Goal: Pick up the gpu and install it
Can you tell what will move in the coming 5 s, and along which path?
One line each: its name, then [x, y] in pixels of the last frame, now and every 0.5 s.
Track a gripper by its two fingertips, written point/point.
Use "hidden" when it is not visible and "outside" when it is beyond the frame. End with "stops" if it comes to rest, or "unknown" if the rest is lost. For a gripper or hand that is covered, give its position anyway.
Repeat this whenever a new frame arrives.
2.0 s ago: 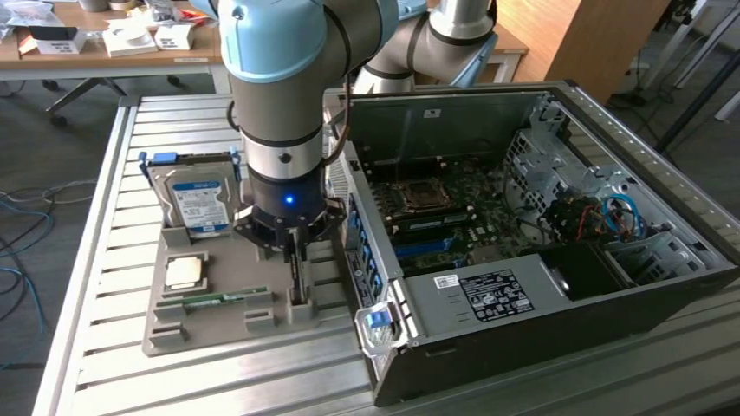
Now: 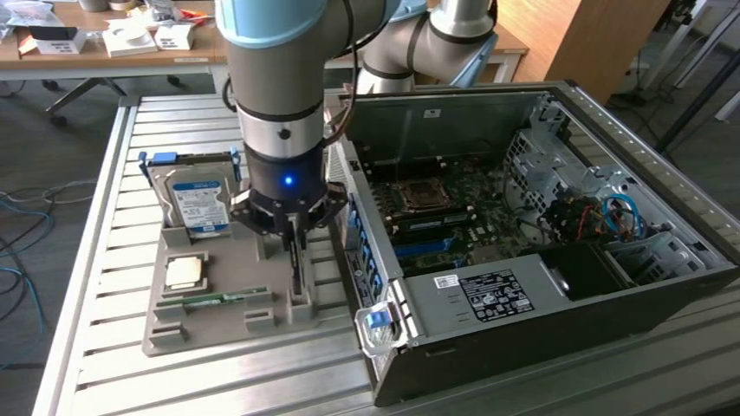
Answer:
graphics card: [294, 246] [293, 235] [293, 223] [292, 211] [292, 200] [291, 186] [290, 171] [290, 156] [289, 143] [289, 136] [304, 133]
gripper: [295, 260]/[283, 262] [295, 252]/[282, 253] [295, 241]/[281, 243] [295, 229]/[281, 231] [294, 217]/[280, 218] [294, 203]/[279, 205] [294, 189]/[278, 190] [293, 174]/[277, 175] [293, 162]/[277, 163] stops

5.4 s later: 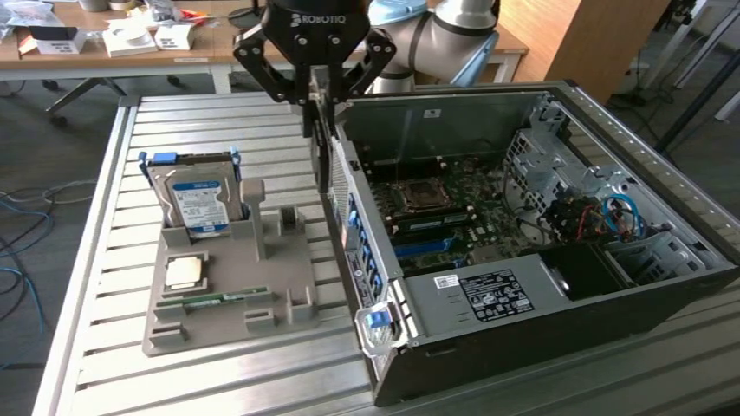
graphics card: [319, 132] [339, 131] [361, 130] [381, 129] [395, 129] [409, 128] [423, 127] [436, 126] [449, 125] [462, 125] [471, 124]
gripper: [323, 155]/[307, 156] [340, 153]/[325, 154] [359, 151]/[343, 152] [375, 150]/[360, 151] [392, 148]/[377, 149] [406, 147]/[392, 148] [422, 145]/[408, 146] [437, 144]/[423, 145] [450, 143]/[437, 144] [460, 142]/[447, 143] [468, 141]/[455, 142]

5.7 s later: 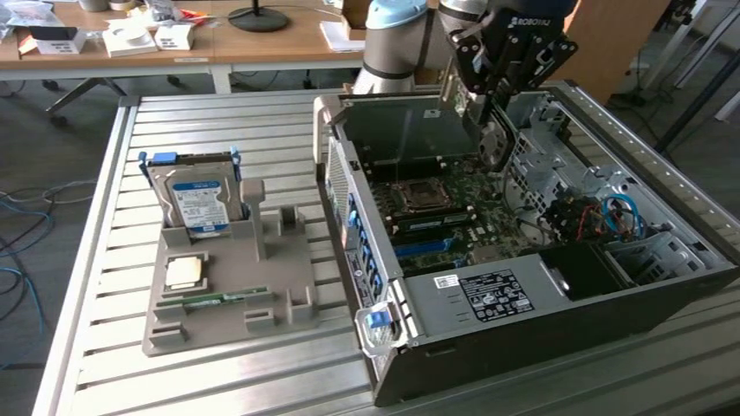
graphics card: [483, 124] [492, 123] [499, 122] [505, 121] [506, 122] [507, 122] [507, 123] [507, 126] [507, 129] [507, 132] [506, 135]
gripper: [484, 140]/[471, 140] [494, 139]/[481, 139] [501, 138]/[489, 139] [507, 137]/[494, 138] [507, 137]/[494, 138] [507, 137]/[495, 138] [510, 138]/[498, 139] [510, 142]/[497, 143] [508, 148]/[495, 149] stops

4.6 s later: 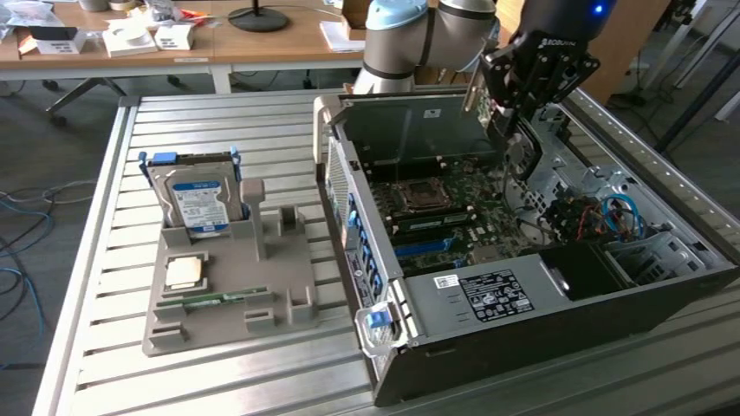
gripper: [509, 149]/[497, 150] [511, 151]/[499, 152] [509, 156]/[497, 157] [507, 161]/[496, 162] stops

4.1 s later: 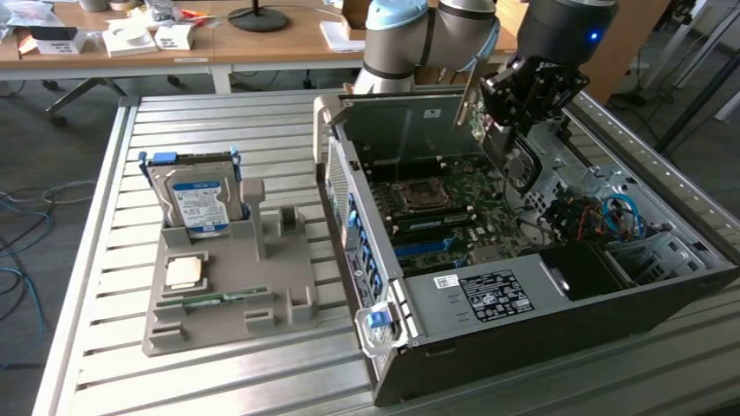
graphics card: [502, 146] [500, 145] [498, 143] [496, 142] [494, 141] [492, 141] [490, 142] [489, 142] stops

